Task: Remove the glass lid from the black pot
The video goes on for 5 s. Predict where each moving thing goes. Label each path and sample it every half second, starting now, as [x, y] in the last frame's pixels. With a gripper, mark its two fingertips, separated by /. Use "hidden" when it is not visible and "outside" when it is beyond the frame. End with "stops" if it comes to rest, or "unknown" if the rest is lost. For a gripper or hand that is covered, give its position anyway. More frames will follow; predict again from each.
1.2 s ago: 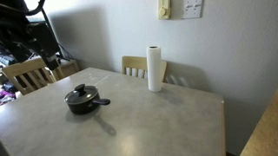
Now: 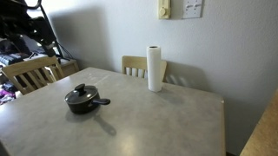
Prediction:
glass lid with black knob: [81, 94] [81, 94] [81, 94] [81, 94] [81, 94] [81, 94] [81, 94] [81, 94] [79, 93] [75, 88] [78, 84]
gripper: [53, 55]/[27, 53] [59, 60]/[37, 58] [64, 59]/[42, 58] [78, 71]/[62, 70] [84, 76]/[69, 74] [83, 86]/[70, 83] [86, 89]/[74, 86] [87, 91]/[77, 89] [85, 90]/[80, 89] [78, 83]/[73, 82] [82, 78]/[77, 78]

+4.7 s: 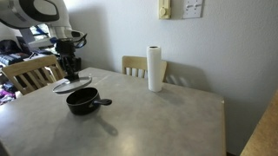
glass lid with black knob: [72, 84] [84, 84] [96, 88] [112, 95] [123, 108] [127, 125] [127, 132] [126, 133] stops
gripper: [77, 79]/[72, 79] [89, 78]/[83, 78] [100, 81]/[93, 81] [119, 85]/[110, 86] [129, 99]/[120, 99] [133, 115]/[123, 116] [132, 128]/[122, 128] [129, 128]/[120, 128] [129, 129]/[121, 128] [130, 129]/[122, 128] [136, 126]/[119, 126]

